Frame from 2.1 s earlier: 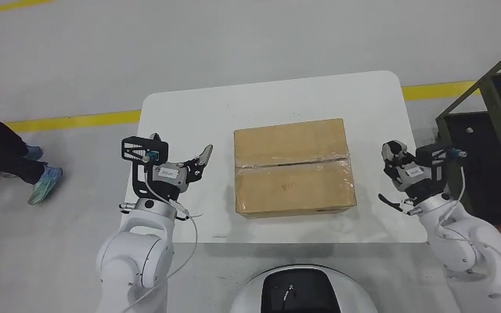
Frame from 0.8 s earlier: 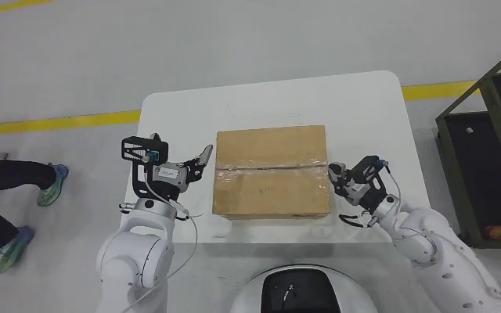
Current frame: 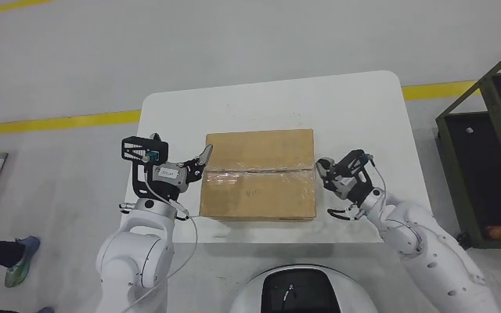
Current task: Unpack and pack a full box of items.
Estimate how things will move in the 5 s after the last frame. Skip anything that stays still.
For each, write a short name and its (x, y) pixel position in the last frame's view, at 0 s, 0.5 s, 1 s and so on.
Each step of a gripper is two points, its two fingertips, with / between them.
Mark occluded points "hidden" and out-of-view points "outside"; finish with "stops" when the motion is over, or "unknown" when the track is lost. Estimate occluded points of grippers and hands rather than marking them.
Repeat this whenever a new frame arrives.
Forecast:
brown cardboard box: (258, 174) (258, 174) (258, 174) (258, 174) (258, 174) (258, 174) (249, 171) stops
clear packing tape strip: (259, 170) (259, 170) (259, 170) (259, 170) (259, 170) (259, 170) (249, 167) (247, 165) (245, 165) (243, 165) (228, 165)
robot's left gripper: (154, 137)/(215, 149) (154, 137)/(215, 149) (188, 120)/(251, 151) (273, 144)/(314, 197) (285, 152)/(321, 205) (291, 148)/(322, 193) (291, 154)/(307, 175) (291, 150)/(307, 174) (282, 152)/(300, 176) (284, 156)/(291, 165) (272, 152)/(272, 152)
robot's right gripper: (316, 162)/(316, 162) (385, 126)/(385, 126) (391, 127)/(392, 127) (387, 132)/(388, 131) (379, 136)/(379, 136) (381, 137)/(381, 136) (381, 136)/(381, 136) (378, 137)/(379, 137) (381, 139)/(381, 139) (380, 138)/(380, 138) (369, 138)/(369, 137)

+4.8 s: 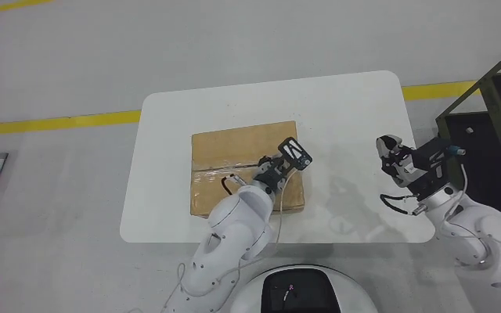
brown cardboard box: (247, 170) (247, 170) (247, 170) (247, 170) (247, 170) (247, 170) (247, 170) (247, 170) (247, 168) (252, 162) (265, 166)
clear packing tape strip: (240, 165) (211, 166) (168, 164) (149, 162) (94, 174) hidden hidden hidden hidden hidden hidden
robot's left gripper: (283, 157)/(283, 157) (222, 148)/(223, 148) (142, 161)/(142, 161) (102, 157)/(103, 157) (88, 167)/(92, 166) (46, 180)/(109, 171) (175, 139)/(225, 168) (223, 136)/(257, 173) (221, 132)/(252, 168) (245, 145)/(247, 148) (264, 149)/(264, 149)
robot's right gripper: (377, 138)/(378, 138) (347, 140)/(348, 139) (329, 148)/(329, 147) (330, 152)/(330, 151) (333, 151)/(333, 151) (333, 151)/(334, 150) (341, 146)/(341, 146) (350, 145)/(350, 145) (351, 145)/(351, 145) (351, 148)/(351, 147) (359, 143)/(359, 143)

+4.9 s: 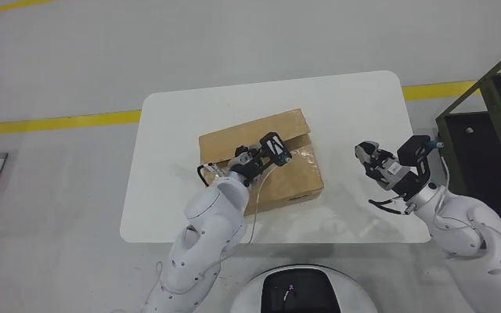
brown cardboard box: (261, 164) (280, 177) (279, 174) (276, 166) stops
robot's left gripper: (258, 147)/(259, 147) (273, 148)/(280, 160) (241, 92)/(266, 138) (240, 80)/(259, 125) (238, 84)/(261, 128) (229, 123)/(274, 163) (225, 151)/(274, 192) stops
robot's right gripper: (355, 146)/(355, 146) (369, 139)/(370, 139) (367, 138)/(367, 138) (367, 139)/(367, 139) (369, 140)/(369, 140) (335, 179)/(335, 179) (332, 188)/(332, 187) (336, 151)/(337, 150) (327, 157)/(327, 156) (327, 175)/(327, 174) (326, 195)/(327, 184)

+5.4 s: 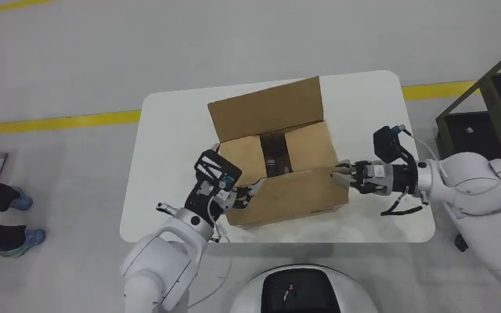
brown cardboard box: (276, 163) (274, 161) (273, 162) (273, 162) (275, 164) (276, 170) (277, 174) stops
robot's left gripper: (214, 145)/(267, 183) (196, 131)/(253, 163) (213, 134)/(263, 168) (224, 144)/(268, 183) (226, 156)/(270, 197) (222, 155)/(267, 197) (221, 155)/(266, 196) (221, 155)/(266, 196) (236, 152)/(279, 196) (255, 152)/(287, 194) (241, 150)/(267, 188)
robot's right gripper: (330, 175)/(330, 175) (326, 177)/(326, 176) (324, 184)/(324, 184) (327, 196)/(334, 165) (350, 161)/(355, 143) (314, 204)/(314, 204) (315, 213)/(315, 212) (349, 159)/(349, 159) (331, 176)/(332, 176) (342, 173)/(342, 172) (343, 172)/(343, 172)

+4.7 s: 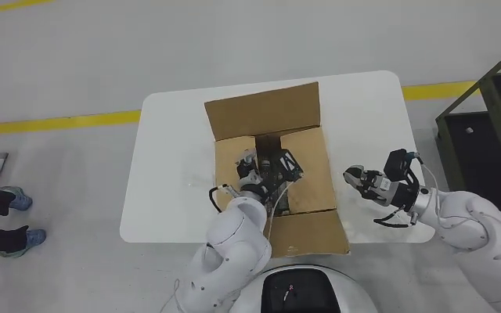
robot's left gripper: (244, 148)/(274, 188) (240, 150)/(261, 182) (249, 162)/(249, 162) (228, 150)/(243, 163) (156, 136)/(205, 162) (141, 148)/(190, 171) (205, 135)/(255, 172) (289, 173)/(328, 225) (281, 175)/(323, 218) (282, 168)/(320, 176) (288, 175)/(319, 177)
robot's right gripper: (343, 173)/(343, 173) (343, 172)/(343, 171) (345, 162)/(345, 162) (324, 176)/(324, 175) (324, 173)/(324, 172) (327, 169)/(327, 169) (361, 151)/(362, 151) (356, 165)/(356, 165) (347, 178)/(347, 177) (339, 183)/(339, 182) (336, 184)/(336, 183)

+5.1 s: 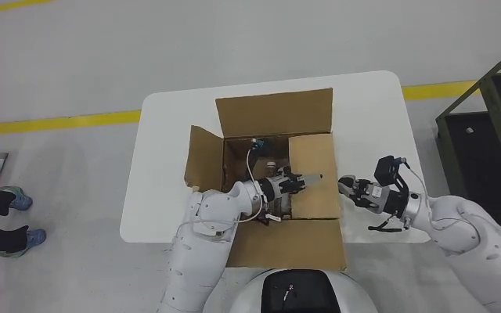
robot's left gripper: (291, 174)/(322, 177) (311, 165)/(349, 181) (355, 189)/(400, 236) (366, 197)/(411, 249) (368, 197)/(412, 247) (345, 178)/(392, 222) (332, 169)/(382, 206) (263, 166)/(311, 188) (257, 177)/(302, 193) (251, 177)/(294, 193) (250, 178)/(292, 193)
robot's right gripper: (335, 184)/(336, 183) (357, 161)/(364, 154) (396, 149)/(383, 150) (379, 149)/(377, 149) (372, 155)/(373, 155) (378, 152)/(378, 152) (377, 153)/(377, 153) stops

